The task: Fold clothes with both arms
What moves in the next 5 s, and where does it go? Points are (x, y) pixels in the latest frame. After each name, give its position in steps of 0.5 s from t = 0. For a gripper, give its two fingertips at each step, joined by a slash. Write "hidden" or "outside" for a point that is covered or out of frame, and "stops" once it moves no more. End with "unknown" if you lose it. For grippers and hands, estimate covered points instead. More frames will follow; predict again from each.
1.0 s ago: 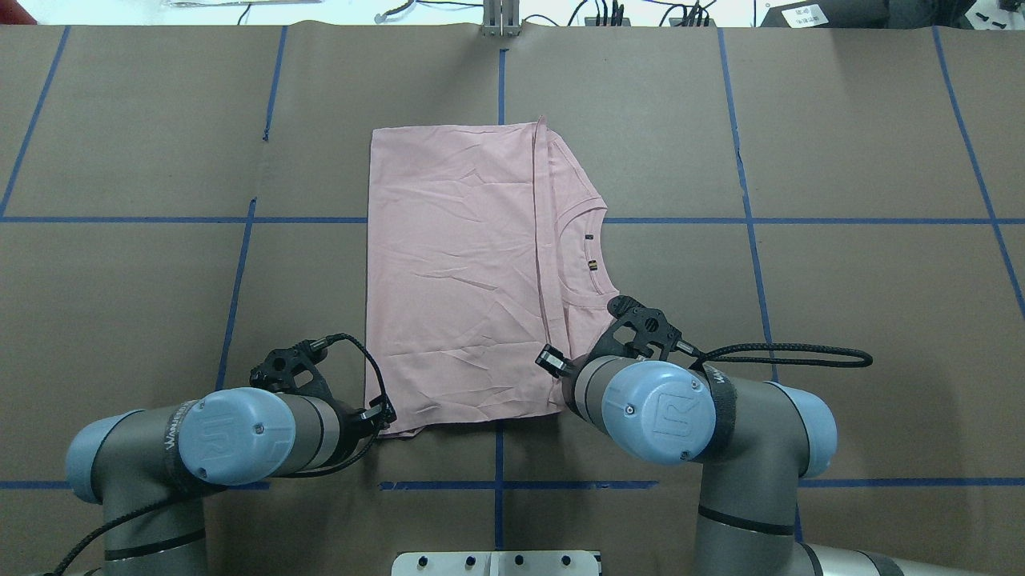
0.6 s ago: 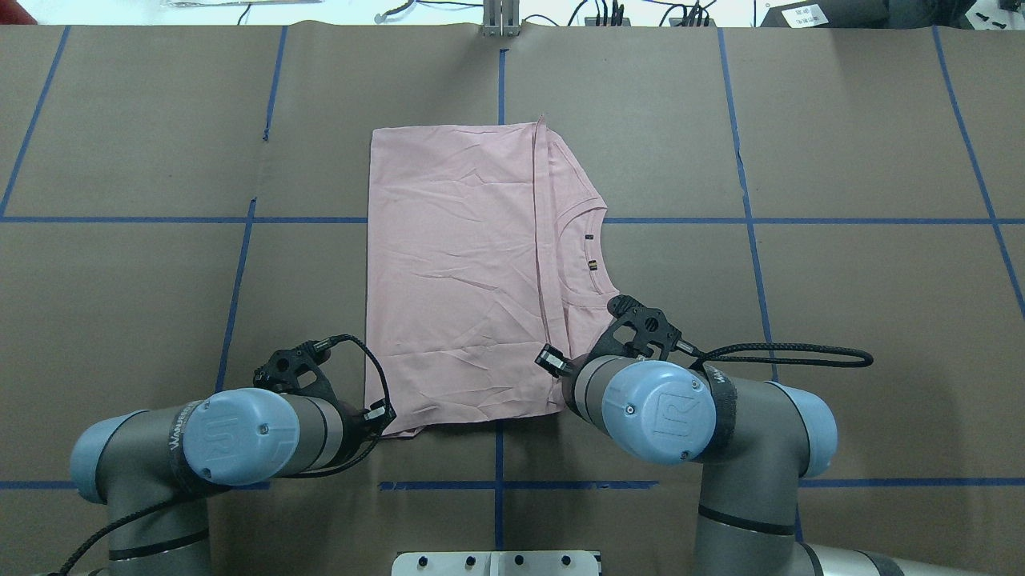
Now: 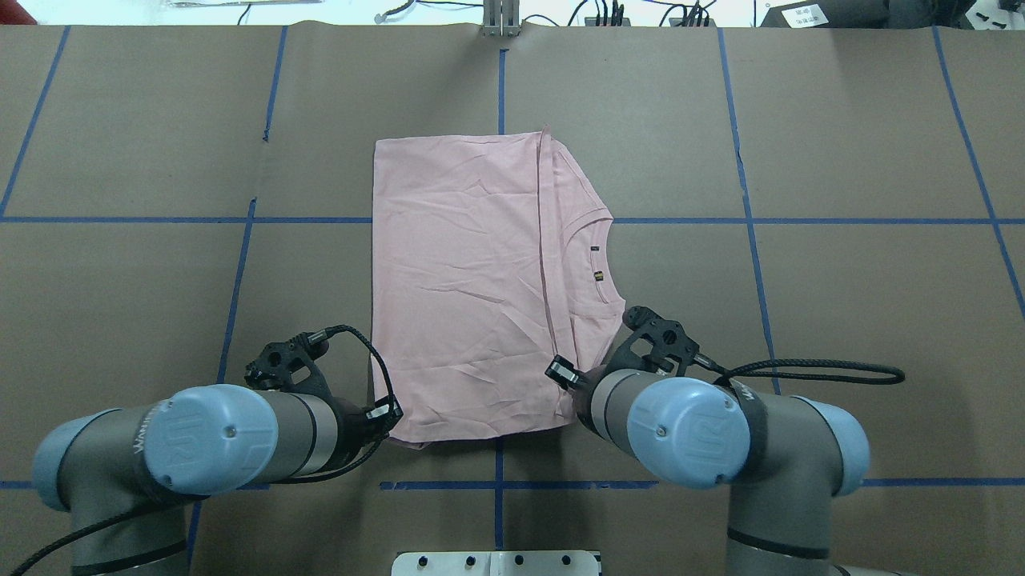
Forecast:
pink T-shirt: (487, 290) (507, 304) (511, 260) (507, 252) (504, 243) stops
robot's left gripper: (384, 431)/(384, 431) (395, 381)/(395, 381) (402, 240)/(402, 240) (393, 203)/(394, 202) (385, 189)/(386, 189) (364, 130)/(385, 122) (273, 113)/(326, 104) (8, 56)/(62, 71) outside outside outside
robot's right gripper: (573, 386)/(576, 388) (593, 355)/(595, 357) (584, 235)/(586, 236) (579, 194)/(581, 196) (574, 179)/(576, 181) (573, 105)/(601, 127) (654, 83)/(701, 112) (902, 52)/(957, 66) outside outside outside

